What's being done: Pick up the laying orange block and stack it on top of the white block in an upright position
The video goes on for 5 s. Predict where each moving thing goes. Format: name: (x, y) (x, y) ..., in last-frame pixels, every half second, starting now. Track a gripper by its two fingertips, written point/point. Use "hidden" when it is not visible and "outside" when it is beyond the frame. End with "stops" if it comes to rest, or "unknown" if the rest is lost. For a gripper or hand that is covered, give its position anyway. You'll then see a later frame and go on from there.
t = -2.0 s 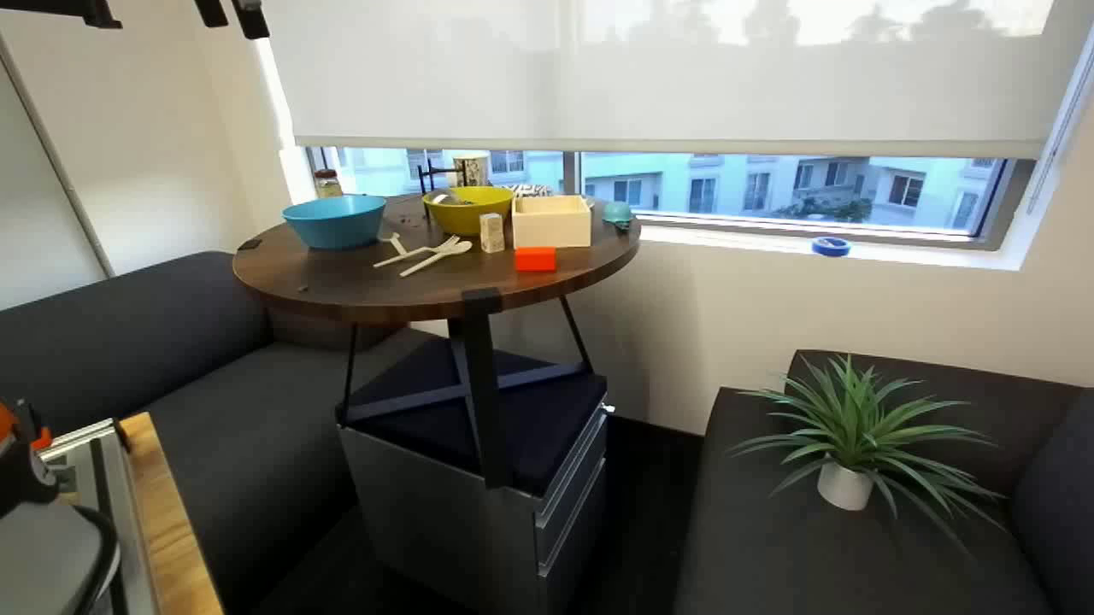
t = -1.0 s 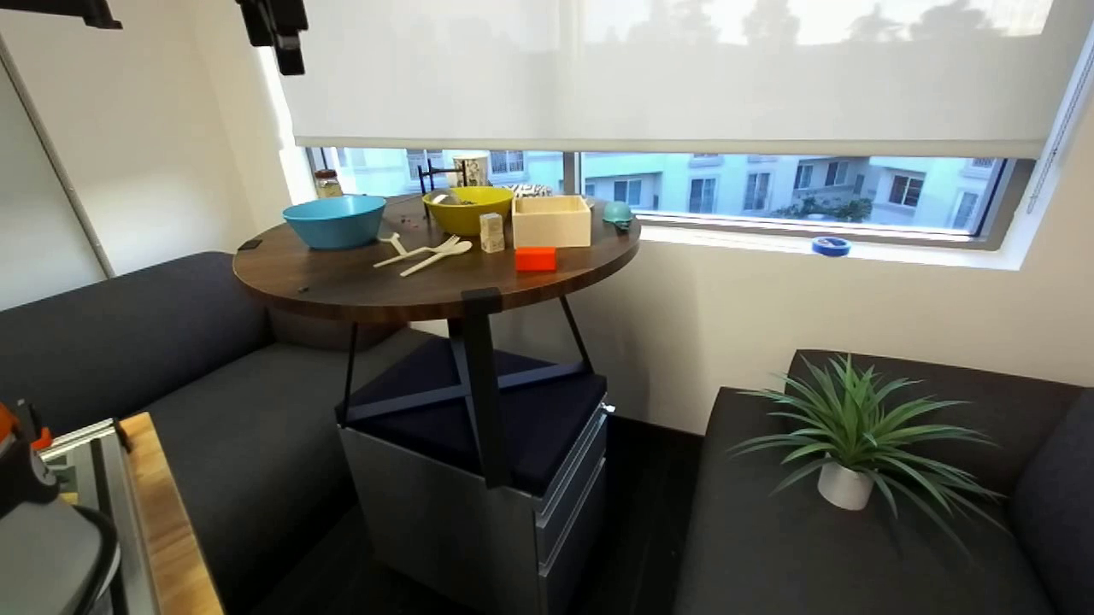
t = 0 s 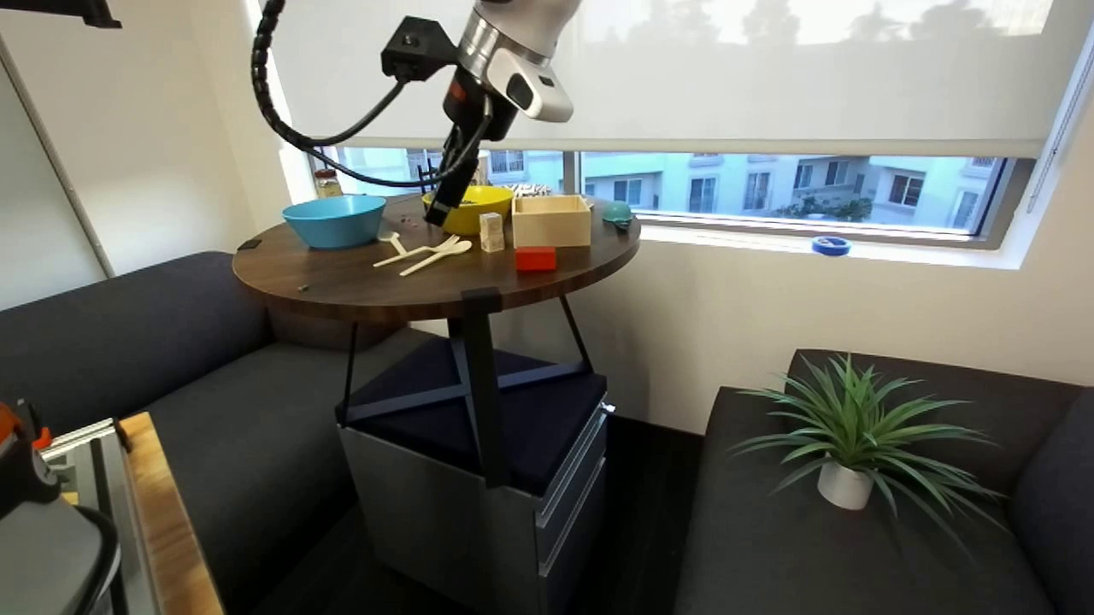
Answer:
orange block: (535, 260) (535, 260) (535, 260) (535, 260) (535, 260) (535, 260) (536, 259) (538, 236) (539, 184) (528, 110) (495, 76)
gripper: (433, 225)/(439, 191) (462, 229)/(475, 197) (467, 228)/(479, 197) (502, 247)/(511, 216) (525, 257)/(531, 230) (537, 263)/(544, 240) (540, 262)/(542, 251) (544, 258)/(546, 251) (543, 180)/(544, 177) (530, 101)/(532, 97) (494, 69)/(498, 65)

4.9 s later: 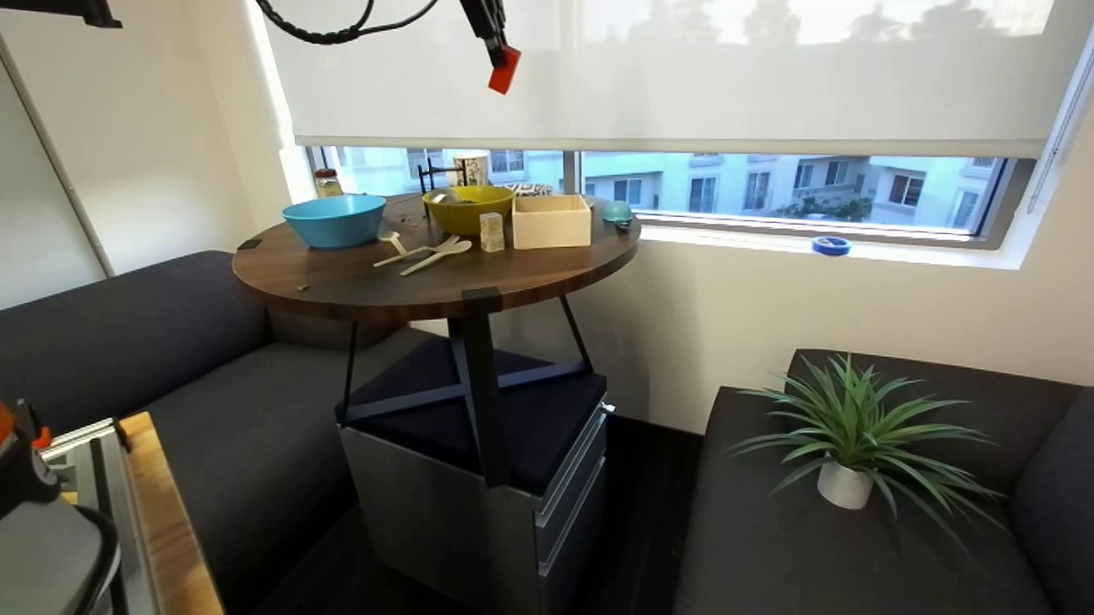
orange block: (504, 70) (451, 108) (453, 119) (464, 139) (473, 158) (471, 179) (476, 184) (482, 192) (485, 196) stops
gripper: (502, 67)/(505, 62) (438, 106)/(446, 105) (439, 112)/(447, 112) (462, 131)/(463, 132) (471, 149)/(471, 150) (466, 171)/(465, 171) (469, 175)/(467, 176) (478, 186)/(475, 186) stops

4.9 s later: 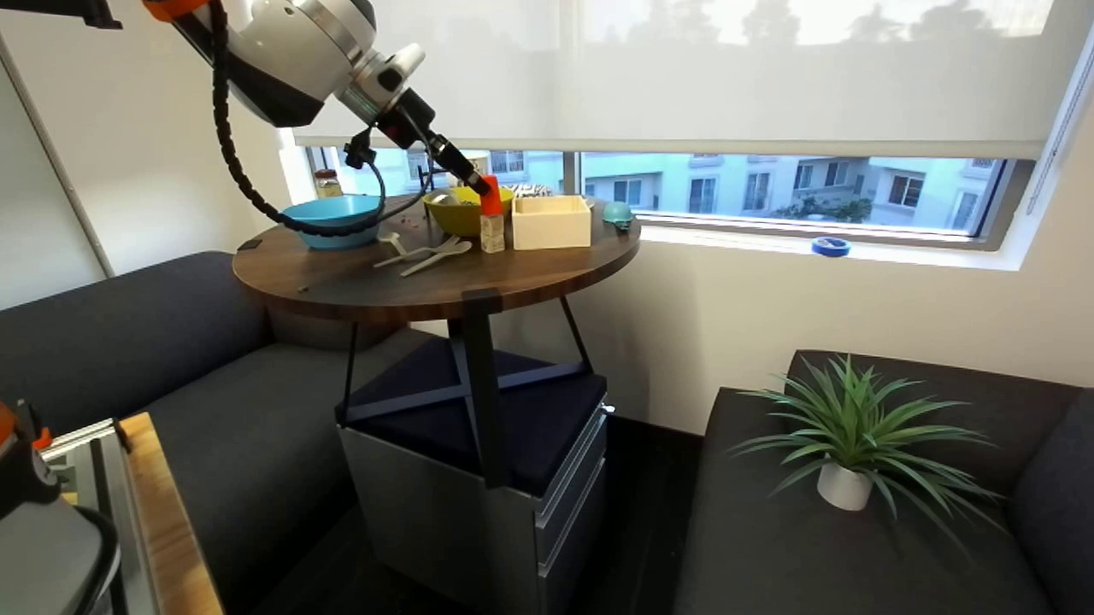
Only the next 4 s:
gripper: (486, 190)/(481, 189) (488, 188)/(483, 186) (490, 187)/(485, 185) (487, 187)/(480, 185) (484, 193)/(477, 191) (486, 192)/(478, 192) (488, 192)/(480, 191) (489, 185)/(469, 182) (477, 169)/(455, 165)

